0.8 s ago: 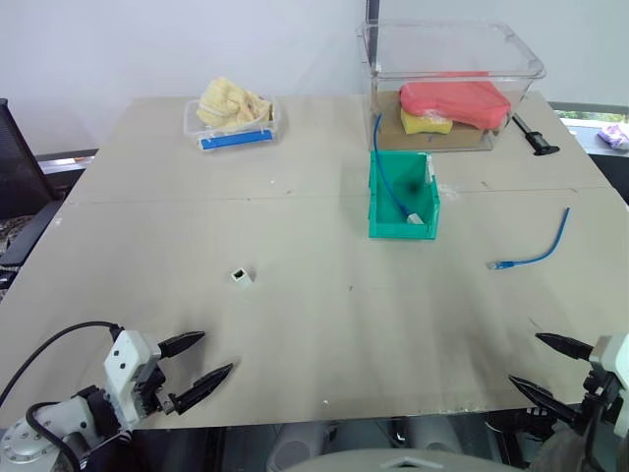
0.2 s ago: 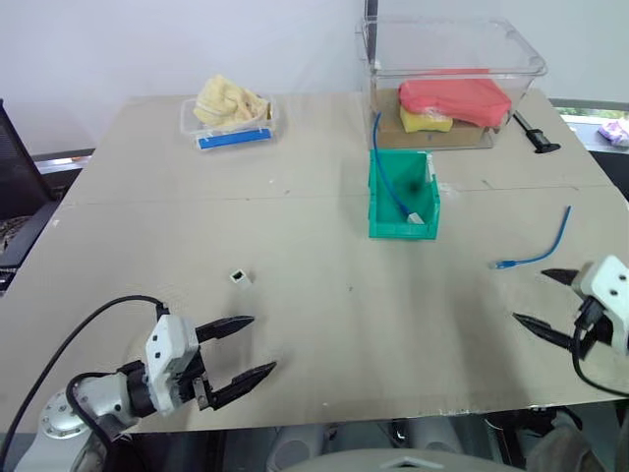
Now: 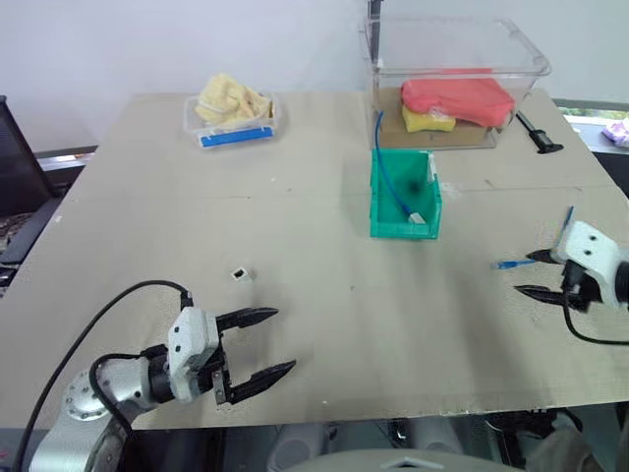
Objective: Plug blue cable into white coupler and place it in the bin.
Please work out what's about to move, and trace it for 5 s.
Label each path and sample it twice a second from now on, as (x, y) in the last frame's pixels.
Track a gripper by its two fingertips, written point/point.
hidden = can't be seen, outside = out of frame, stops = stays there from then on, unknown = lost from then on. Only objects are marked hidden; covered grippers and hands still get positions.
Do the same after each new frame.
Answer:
blue network cable: (543, 253) (543, 253) (500, 258) (457, 264) (423, 268) (423, 268) (431, 249) (456, 198) (477, 158) stops
left gripper: (279, 311)/(297, 361) (297, 293)/(316, 344) (309, 287)/(328, 334) (321, 280)/(339, 323) (334, 272)/(351, 312) (359, 279)/(366, 294) (372, 267)/(375, 274) (380, 223)/(382, 235) (386, 189)/(388, 204) (373, 190)/(382, 216) (359, 191)/(375, 228)
right gripper: (526, 256)/(513, 287) (509, 251)/(502, 275) (481, 260)/(474, 294) (453, 268)/(445, 313) (442, 277)/(429, 329) (462, 284)/(436, 333) (450, 270)/(421, 302) (416, 223)/(401, 241) (388, 185)/(384, 193) (390, 189)/(387, 196) (392, 193)/(389, 200)

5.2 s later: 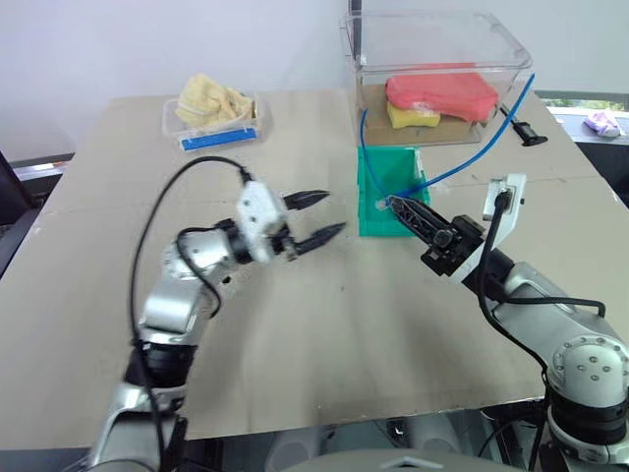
blue network cable: (471, 159) (464, 165) (456, 171) (442, 171) (373, 160) (352, 172) (340, 181) (328, 197) (327, 200) (329, 200) (324, 138)
white coupler: (229, 282) (233, 282) (237, 281) (266, 276) (348, 263) (365, 261) (365, 263) (366, 265) (364, 268) (365, 272) (384, 207)
left gripper: (330, 193)/(347, 223) (296, 227)/(309, 248) (261, 261)/(271, 273) (267, 276)/(275, 283) (347, 261)/(351, 272) (363, 257)/(368, 270) (363, 259)/(368, 271) (364, 261)/(369, 273) (362, 263)/(366, 276) (363, 267)/(368, 281) (386, 209)/(390, 218)
right gripper: (390, 196)/(387, 203) (387, 204)/(384, 211) (383, 212)/(380, 218) (384, 221)/(381, 228) (374, 232)/(371, 240) (368, 241)/(365, 250) (367, 246)/(364, 254) (367, 252)/(364, 261) (364, 255)/(362, 263) (394, 210)/(381, 249) (473, 234)/(435, 269)

